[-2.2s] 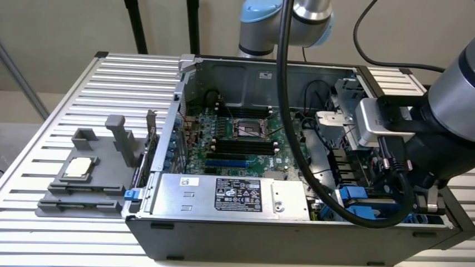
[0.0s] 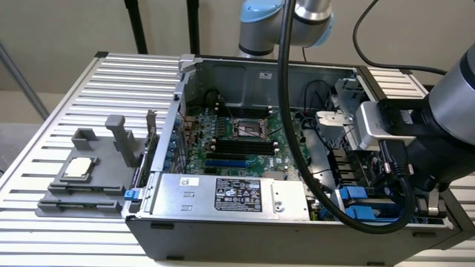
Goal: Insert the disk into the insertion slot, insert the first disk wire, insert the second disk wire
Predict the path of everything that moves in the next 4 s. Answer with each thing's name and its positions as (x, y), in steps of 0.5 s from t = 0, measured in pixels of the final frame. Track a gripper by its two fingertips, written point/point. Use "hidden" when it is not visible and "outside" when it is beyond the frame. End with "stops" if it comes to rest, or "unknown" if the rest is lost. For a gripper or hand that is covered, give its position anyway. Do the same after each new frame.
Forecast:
gripper: (380, 185)/(382, 189) (380, 185)/(381, 190) (379, 186)/(380, 190) (379, 187)/(380, 191) (378, 187)/(379, 191) (378, 187)/(379, 191) (379, 183)/(381, 193) (377, 181)/(379, 190) (367, 179)/(369, 189)

